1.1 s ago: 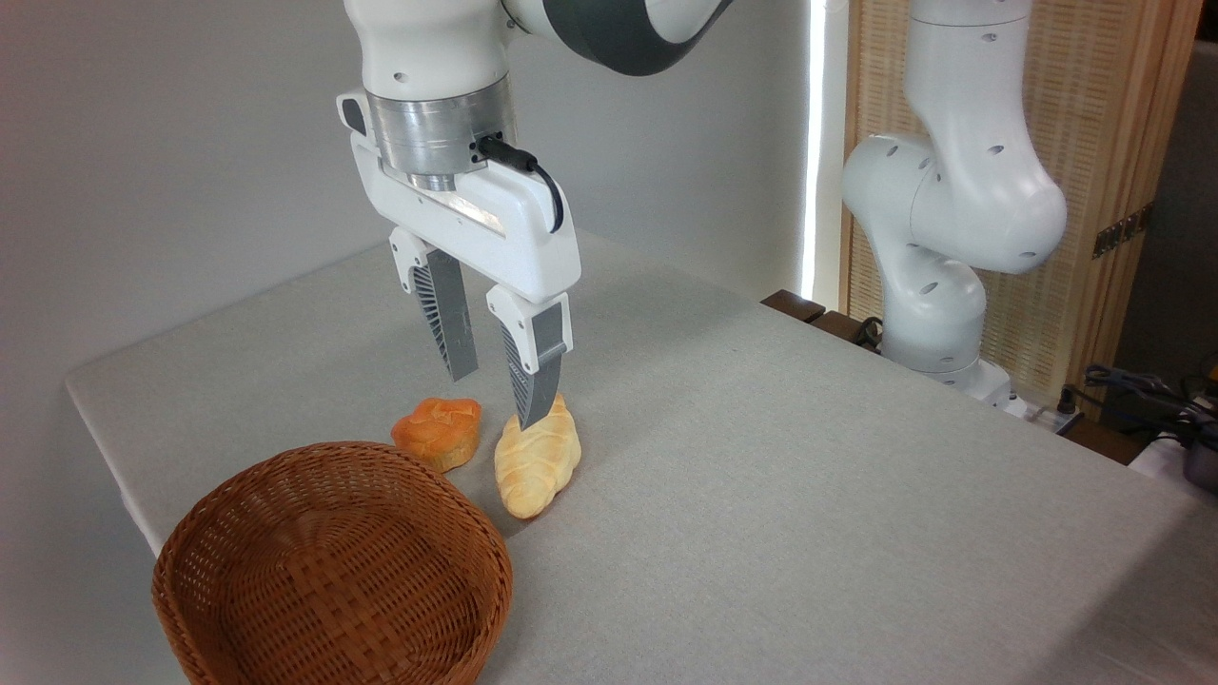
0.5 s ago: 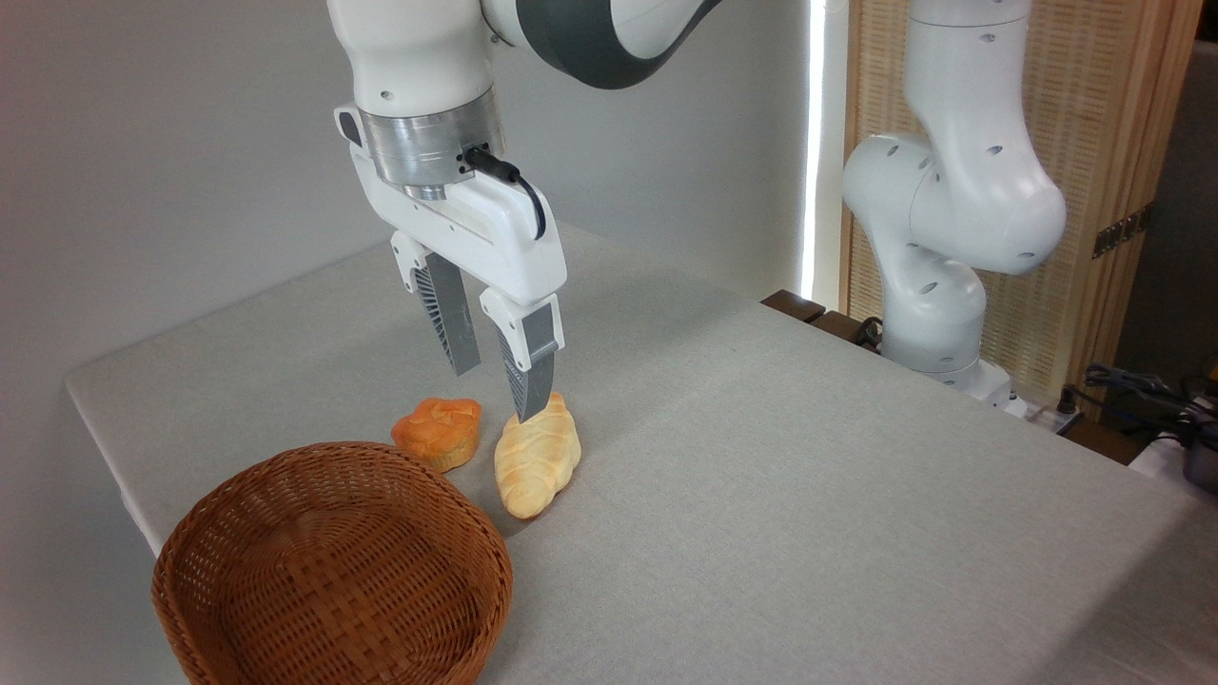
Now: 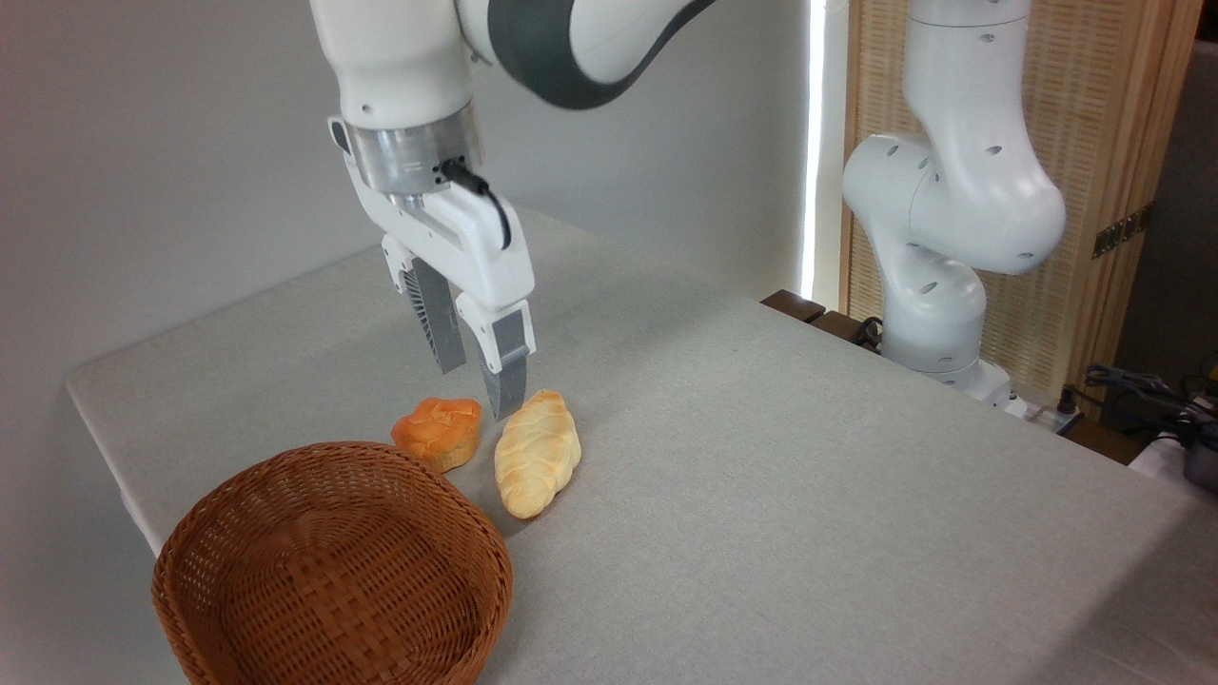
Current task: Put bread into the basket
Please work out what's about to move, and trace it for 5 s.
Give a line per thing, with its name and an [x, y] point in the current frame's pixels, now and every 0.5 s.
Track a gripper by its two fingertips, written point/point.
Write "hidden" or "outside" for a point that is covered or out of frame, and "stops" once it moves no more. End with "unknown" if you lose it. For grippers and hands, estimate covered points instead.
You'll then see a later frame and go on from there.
round orange bread bun: [438, 434] [438, 434] [438, 434] [438, 434] [437, 434] [435, 433] [430, 423] [424, 408] [350, 443] [354, 533] [405, 550]
robot gripper: [453, 369]/[506, 415] [441, 379]/[490, 426] [429, 390]/[473, 437] [426, 411]/[464, 455] [426, 424]/[460, 462] [429, 428]/[454, 455] [424, 415]/[449, 441] [415, 391]/[446, 424] [343, 419]/[377, 460] [318, 426]/[369, 481] [335, 415]/[386, 474]

